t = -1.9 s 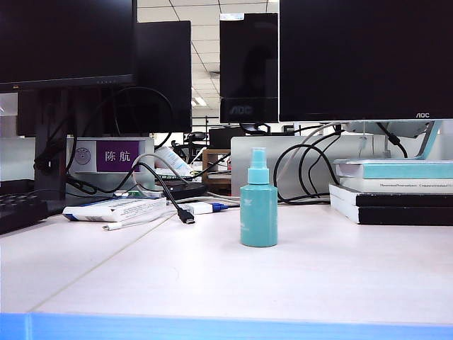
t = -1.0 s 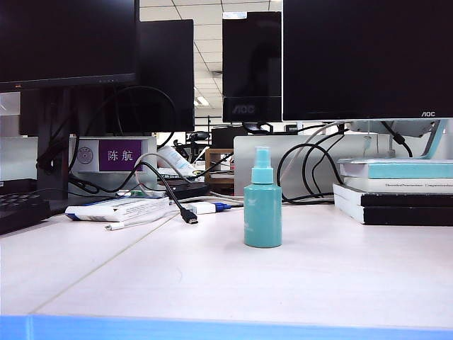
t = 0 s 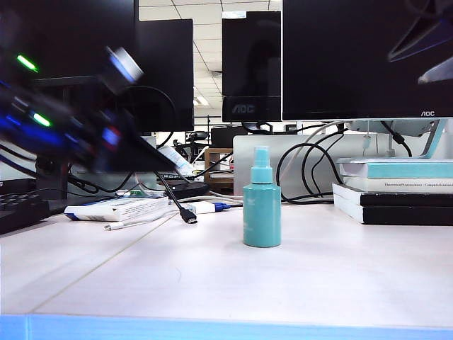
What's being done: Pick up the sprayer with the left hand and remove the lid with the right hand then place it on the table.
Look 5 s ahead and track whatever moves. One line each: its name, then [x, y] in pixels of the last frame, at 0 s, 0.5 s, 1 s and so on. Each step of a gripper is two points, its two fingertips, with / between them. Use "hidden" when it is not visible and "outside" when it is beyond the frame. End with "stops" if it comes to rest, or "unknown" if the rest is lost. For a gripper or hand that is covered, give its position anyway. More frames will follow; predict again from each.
teal spray bottle: [261, 201] [261, 201] [261, 201] [261, 201] [265, 183] [280, 143] [327, 101] [337, 97] [346, 99] [325, 144] [305, 210]
clear plastic lid: [261, 157] [261, 157] [261, 157] [261, 157] [261, 137] [269, 93] [309, 49] hidden hidden [328, 92] [354, 117]
robot's left gripper: [154, 167]/[174, 169] [198, 169]/[212, 170] [218, 179]/[225, 179] [244, 188]/[255, 192] [268, 216]/[276, 215] [282, 163]/[283, 145] [333, 140]/[335, 106] [353, 114]/[353, 74] [358, 111]/[359, 73] [334, 160]/[347, 139] [310, 218]/[324, 213]
robot's right gripper: [392, 53]/[422, 78] [364, 64]/[390, 98] [358, 84]/[384, 119] [354, 71]/[375, 109] [354, 73]/[376, 111] [346, 27]/[349, 86] [313, 18]/[317, 77] [314, 29]/[318, 76] [315, 47]/[316, 61] [322, 80]/[327, 89] [345, 115]/[353, 120]

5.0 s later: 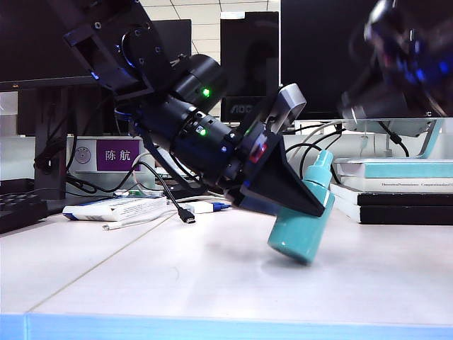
teal spray bottle: [306, 211] [284, 149] [241, 158] [229, 184] [223, 198] stops
clear plastic lid: [354, 117] hidden hidden hidden hidden [389, 231] stops
robot's left gripper: [310, 218]/[324, 213] [290, 150]/[304, 151] [233, 159]/[248, 161] [229, 190]/[245, 192] [215, 201]/[251, 205] [198, 126]/[238, 124] outside outside outside outside outside
robot's right gripper: [344, 112]/[352, 118] [369, 149]/[378, 153] [401, 191]/[409, 193] [398, 232]/[406, 234] [387, 229]/[416, 236] [369, 157]/[421, 174] outside outside outside outside outside

